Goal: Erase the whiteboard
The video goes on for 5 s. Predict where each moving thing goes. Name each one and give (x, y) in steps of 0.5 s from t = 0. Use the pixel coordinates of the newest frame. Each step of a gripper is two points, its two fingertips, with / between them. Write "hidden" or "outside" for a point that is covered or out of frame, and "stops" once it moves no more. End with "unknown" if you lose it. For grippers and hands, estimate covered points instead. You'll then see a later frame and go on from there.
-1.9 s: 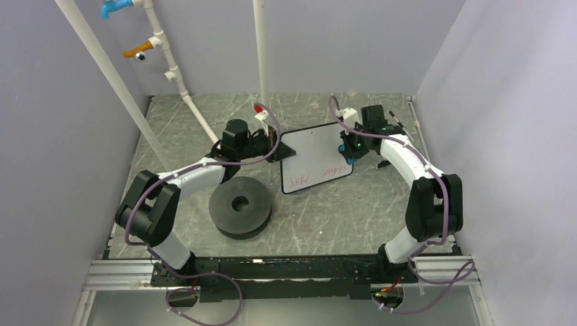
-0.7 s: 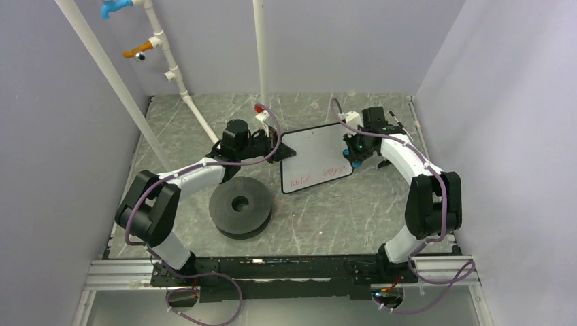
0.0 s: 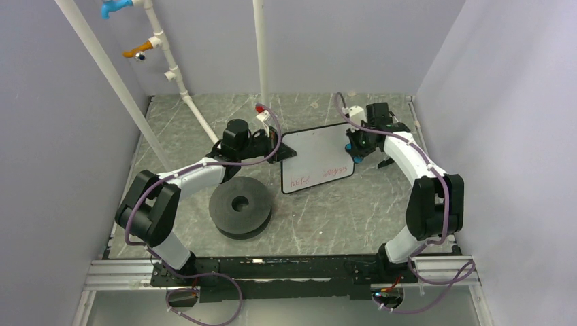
blue eraser: (353, 153) (345, 158) (354, 162) (355, 158) (355, 154) (355, 150) (355, 155) (351, 162) (341, 164) (327, 159) (343, 146)
robot's right gripper: (353, 154)/(354, 153) (345, 159)/(346, 158) (354, 162)/(355, 161) (353, 156)/(354, 155) (354, 174)/(355, 173) (355, 151)/(356, 150) (356, 169)/(357, 168) (355, 157)/(356, 156) (332, 162)/(333, 161) (329, 156)/(330, 155) (342, 146)/(344, 145)

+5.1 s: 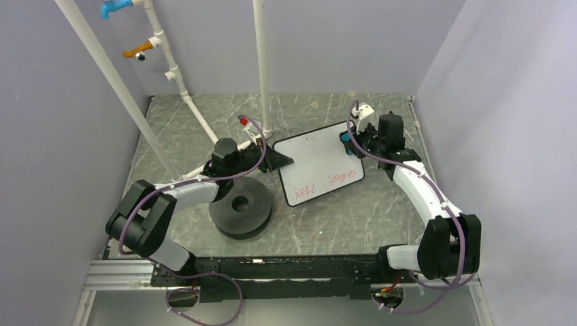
blue eraser: (347, 143) (340, 138) (325, 141) (311, 154) (324, 163) (322, 176) (326, 179) (348, 161) (354, 162) stops
robot's left gripper: (292, 160)/(293, 160) (293, 160)/(293, 160) (294, 164)/(294, 164) (292, 161)/(292, 161) (286, 153)/(286, 154) (290, 158)/(290, 158) (293, 157)/(293, 157) (296, 161)/(297, 161) (295, 172)/(298, 177) (302, 160)/(306, 167) (307, 152)/(311, 159)
robot's right gripper: (346, 144)/(348, 143) (310, 147)/(311, 146) (312, 148)/(313, 147) (338, 143)/(339, 142) (308, 172)/(309, 170) (323, 179)/(324, 177) (313, 186)/(314, 185) (351, 155)/(352, 154) (353, 162)/(354, 161) stops

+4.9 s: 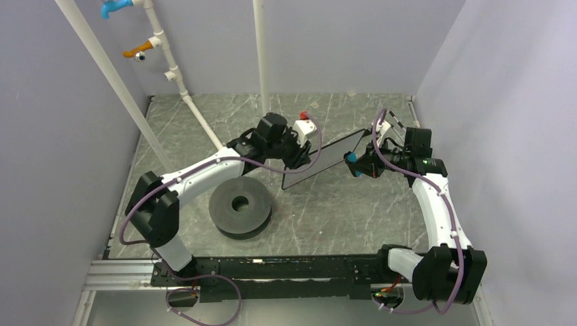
black-framed whiteboard: (325, 159) (323, 158) (306, 159) (302, 163) (307, 168) stops
blue eraser: (353, 164) (351, 169) (335, 180) (314, 184) hidden hidden hidden hidden hidden hidden hidden
robot's left gripper: (306, 154)/(310, 161) (317, 149)/(319, 153) (308, 152)/(308, 152) (296, 154)/(296, 154) (298, 159)/(298, 159) stops
robot's right gripper: (352, 165)/(353, 164) (351, 169)/(352, 168) (333, 183)/(333, 181) (311, 188)/(311, 186) (305, 203)/(305, 201) (309, 194)/(309, 192) (307, 197)/(307, 195) (303, 206)/(302, 204) (298, 205)/(298, 203) (307, 195)/(307, 193) (307, 208)/(307, 206)

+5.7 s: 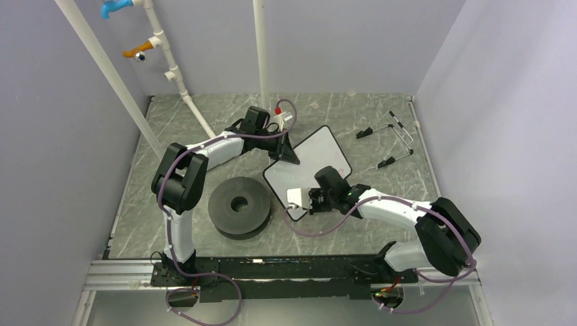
black-framed whiteboard: (307, 173) (310, 177) (313, 177) (314, 177) (317, 179) (318, 180) (317, 184) stops
robot's left gripper: (299, 163)/(299, 163) (303, 167)/(303, 167) (304, 166)/(304, 166) (306, 165)/(306, 165) (308, 168)/(308, 168) stops
robot's right gripper: (312, 201)/(312, 200) (316, 198)/(316, 196) (329, 192)/(329, 191) (318, 214)/(318, 212) (341, 188)/(341, 186) (329, 205)/(328, 204) (325, 212)/(324, 211) (343, 196)/(343, 194) (331, 206)/(331, 204) (347, 183)/(347, 181) (333, 196)/(333, 194)

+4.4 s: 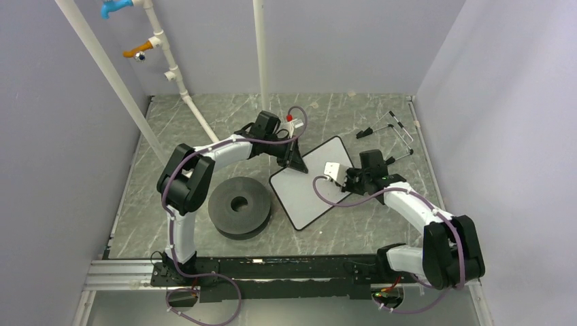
robot's right gripper: (346, 184)/(346, 182) (327, 200)/(327, 199) (337, 191)/(337, 189) (344, 186)/(345, 184) (331, 203)/(331, 202) (333, 203)/(333, 201) (347, 198)/(347, 197) (331, 208)/(331, 206) (346, 197)/(346, 195) (350, 187)/(350, 185) (333, 196)/(333, 195)

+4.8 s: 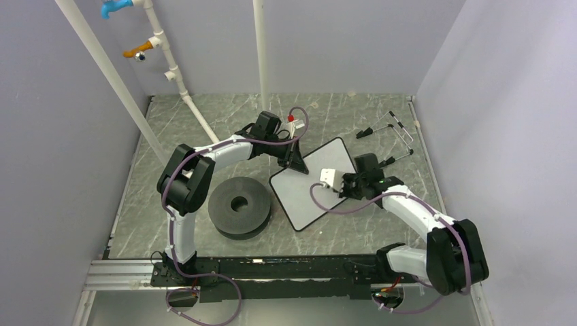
robot's right gripper: (344, 189)/(344, 188) (353, 179)/(354, 178) (343, 201)/(344, 199) (344, 198)/(344, 196) (351, 191)/(352, 190) (353, 191)/(354, 189) (345, 197)/(345, 195) (351, 199)/(352, 197) (359, 187)/(360, 185) (350, 198)/(350, 197) (355, 195)/(355, 193)

